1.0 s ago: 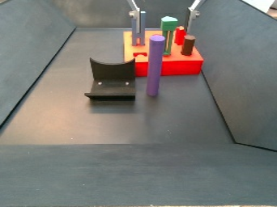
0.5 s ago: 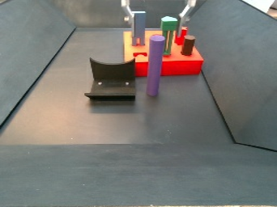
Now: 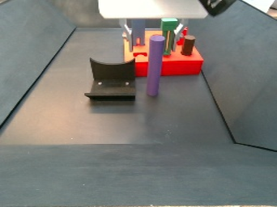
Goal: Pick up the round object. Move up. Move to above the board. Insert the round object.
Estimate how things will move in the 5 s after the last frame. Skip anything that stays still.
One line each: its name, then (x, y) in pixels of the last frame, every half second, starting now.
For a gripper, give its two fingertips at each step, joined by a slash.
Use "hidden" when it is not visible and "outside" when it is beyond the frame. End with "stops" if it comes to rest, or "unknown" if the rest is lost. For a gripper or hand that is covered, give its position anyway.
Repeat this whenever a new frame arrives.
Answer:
purple cylinder: (155, 65) (155, 65) (154, 65) (152, 64) (151, 60) (157, 43) (169, 18) (178, 2) (180, 0) (172, 0) hidden
gripper: (134, 50)/(170, 50) (138, 60)/(172, 60) (147, 59)/(162, 59) (144, 59)/(159, 59) (142, 55)/(158, 55) (145, 35)/(162, 36) (162, 4)/(181, 6) outside outside outside outside

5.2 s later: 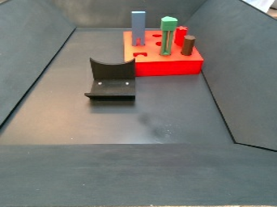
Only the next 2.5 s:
purple cylinder: hidden hidden (165, 6) (167, 16) (166, 19) (166, 21)
gripper: outside outside outside (161, 5)/(174, 6) (159, 10)/(171, 11) (160, 13)/(172, 14)

